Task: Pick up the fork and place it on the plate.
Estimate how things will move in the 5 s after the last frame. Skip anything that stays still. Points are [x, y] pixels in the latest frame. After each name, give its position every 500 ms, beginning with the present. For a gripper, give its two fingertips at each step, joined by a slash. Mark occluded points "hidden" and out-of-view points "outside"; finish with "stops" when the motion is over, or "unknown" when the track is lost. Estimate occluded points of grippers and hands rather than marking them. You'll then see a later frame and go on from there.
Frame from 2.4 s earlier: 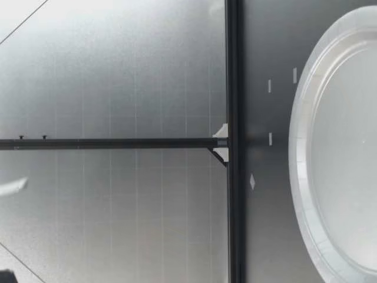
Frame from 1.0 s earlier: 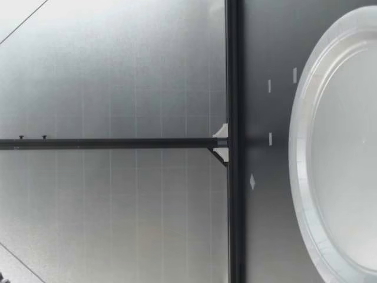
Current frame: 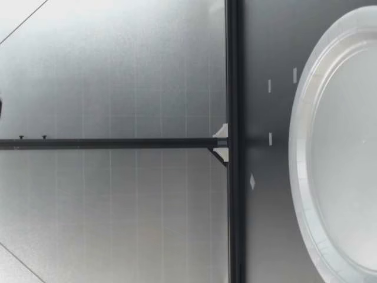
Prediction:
white plastic fork: hidden hidden hidden [331, 243] [338, 249] [340, 255] [339, 255] [338, 255] [341, 258] [352, 271] [352, 272]
gripper: outside outside outside [87, 128]/[104, 128] [96, 132]/[112, 131] [103, 136]/[119, 135] [105, 136]/[121, 136] [106, 137]/[122, 137] [107, 137]/[123, 137] [105, 138]/[121, 137] [87, 140]/[104, 141]

